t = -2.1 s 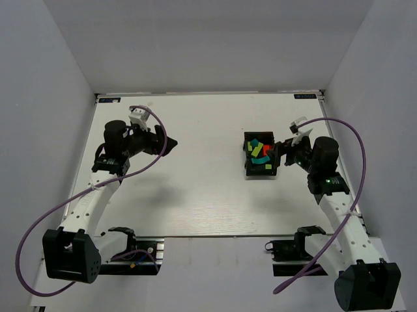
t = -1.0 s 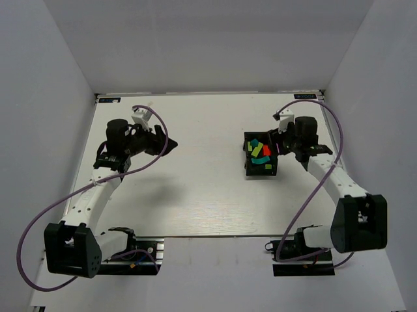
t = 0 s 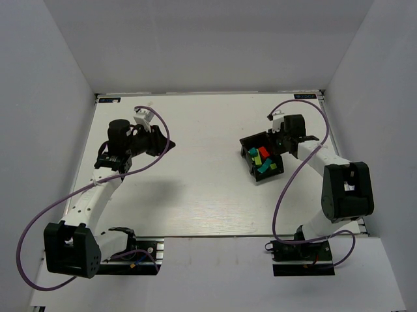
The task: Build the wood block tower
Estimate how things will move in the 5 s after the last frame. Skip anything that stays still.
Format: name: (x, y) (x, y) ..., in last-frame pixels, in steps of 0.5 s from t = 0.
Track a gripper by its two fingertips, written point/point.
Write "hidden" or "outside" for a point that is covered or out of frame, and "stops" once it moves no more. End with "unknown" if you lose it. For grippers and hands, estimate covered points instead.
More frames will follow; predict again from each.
black plastic bin: (261, 157) (258, 147) (256, 139) (251, 136) (251, 134) (264, 131) (275, 136) (280, 136) stops
green arch block: (257, 157) (255, 145) hidden (215, 170) (207, 175) stops
teal arch block: (265, 166) (263, 156) hidden hidden hidden (236, 183) stops
green rectangular block: (253, 157) (250, 145) hidden hidden hidden (229, 157) stops
green cube: (273, 166) hidden hidden (220, 175) (215, 180) stops
teal cube: (253, 152) (251, 149) hidden hidden hidden (227, 162) stops
red cube: (263, 150) hidden hidden (212, 154) (196, 157) stops
red cube: (265, 155) hidden hidden hidden (211, 154) stops
robot's left gripper: (170, 142)/(175, 143) (170, 142)/(175, 144) (170, 143)/(175, 144) (169, 142)/(174, 143) (168, 142)/(173, 143) (167, 143)/(177, 146) (168, 144)/(178, 147) (170, 146)/(180, 149) (174, 148)/(184, 150) (187, 152)/(188, 152) (184, 150)/(194, 155)
robot's right gripper: (272, 148)/(273, 148) (269, 137)/(271, 137) (257, 129)/(258, 128) (241, 133)/(240, 132) (240, 132)/(240, 131) (282, 111)/(282, 110) (288, 123)/(290, 122) (288, 133)/(294, 132) (286, 128)/(300, 126) (275, 126)/(275, 126) (236, 174)/(238, 165)

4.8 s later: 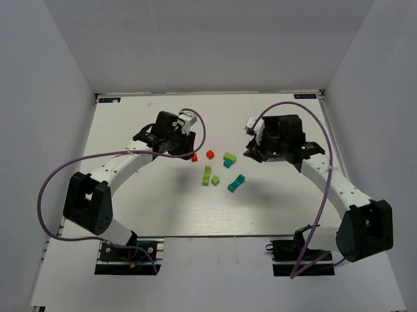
green arch block: (207, 175) (207, 175) (207, 175) hidden hidden hidden hidden hidden hidden hidden (196, 170)
robot's left gripper: (184, 151)/(194, 155) (186, 153)/(194, 158) (193, 172)/(202, 179) (196, 175)/(206, 183) (201, 178)/(211, 186) (199, 178)/(209, 184) (201, 178)/(207, 182) (197, 177)/(202, 181) (191, 172)/(196, 176) (190, 169)/(194, 173) (189, 170)/(191, 175)
robot's right gripper: (243, 154)/(246, 148) (236, 184)/(235, 173) (240, 187)/(238, 175) (241, 181)/(240, 167) (243, 180)/(243, 164) stops

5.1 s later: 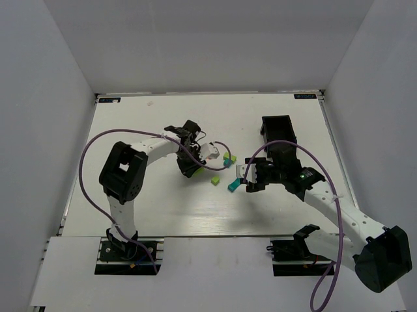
green arch block: (196, 172) (197, 167) (198, 162) (196, 164) (195, 168) stops
teal arch block: (236, 183) (236, 183) (236, 183) (236, 183) (236, 183) (236, 183) (236, 183) (236, 183) (236, 184) (236, 183) (227, 173)
robot's left gripper: (189, 172)/(190, 177) (189, 166)/(189, 172) (191, 159)/(191, 165) (191, 162)/(190, 167) (189, 165)/(189, 171) (191, 159)/(189, 177) (184, 128)/(194, 147) (175, 145)/(187, 153) stops
robot's right gripper: (245, 181)/(244, 165) (245, 181)/(244, 165) (245, 181)/(244, 165) (245, 182)/(244, 166) (245, 183)/(244, 167) (245, 183)/(244, 167) (245, 183)/(244, 173) (242, 189)/(237, 177) (243, 187)/(237, 175) (242, 182)/(239, 177) (233, 174)/(231, 168)

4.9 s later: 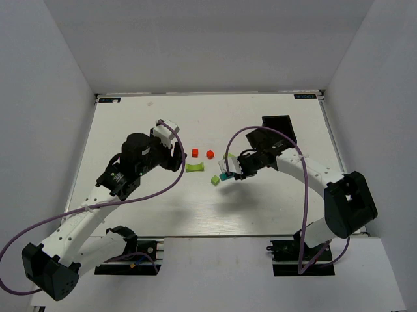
teal arch block: (229, 174) (220, 170) (216, 166) (214, 165) (212, 166) (211, 166) (211, 166) (211, 166) (211, 166) (212, 160) (202, 157)
robot's left gripper: (173, 145)/(187, 154) (173, 145)/(187, 154) (173, 145)/(187, 154) (174, 145)/(188, 155) (174, 146)/(188, 155) (174, 146)/(188, 155) (174, 146)/(188, 155) (174, 146)/(188, 155) (174, 146)/(188, 155) (172, 145)/(187, 154) (149, 140)/(170, 145)
robot's right gripper: (235, 176)/(233, 170) (222, 173)/(222, 167) (222, 168)/(222, 163) (219, 166)/(219, 161) (218, 168)/(217, 162) (217, 167)/(217, 162) (217, 167)/(216, 162) (217, 167)/(217, 162) (218, 167)/(217, 162) (218, 163)/(218, 157) (210, 161)/(209, 156)

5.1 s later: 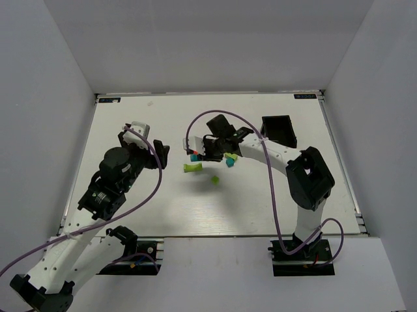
teal arch block: (200, 157) (194, 163) stops
robot's right gripper: (206, 159)/(206, 154) (200, 165)/(199, 160) (200, 166)/(199, 160) (200, 166)/(199, 161) (199, 166)/(198, 161) (199, 166)/(198, 161) (198, 165)/(198, 160) (198, 165)/(198, 160) (199, 168)/(198, 159) (200, 172)/(198, 155) (201, 172)/(200, 154)

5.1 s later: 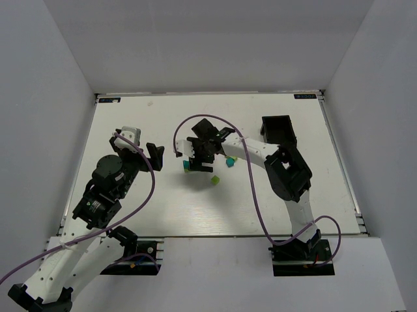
green rectangular block: (231, 155) (231, 155) (231, 155) (231, 155) (231, 155) (231, 155) (231, 155) (228, 154) (218, 152) (206, 152) (199, 156)
robot's left gripper: (140, 142)/(162, 146) (140, 142)/(163, 146) (151, 148)/(170, 154) (151, 152)/(172, 160) (152, 152)/(173, 160) (152, 152)/(173, 160) (152, 152)/(173, 160) (152, 152)/(173, 160) (149, 151)/(170, 159) (136, 150)/(159, 155) (134, 150)/(157, 155)
robot's right gripper: (202, 170)/(201, 152) (217, 157)/(219, 138) (234, 133)/(234, 133) (228, 146)/(233, 138) (225, 152)/(231, 142) (226, 157)/(231, 147) (228, 156)/(232, 148) (230, 155)/(232, 151) (220, 149)/(221, 144) (204, 154)/(204, 149) (200, 158)/(199, 154)

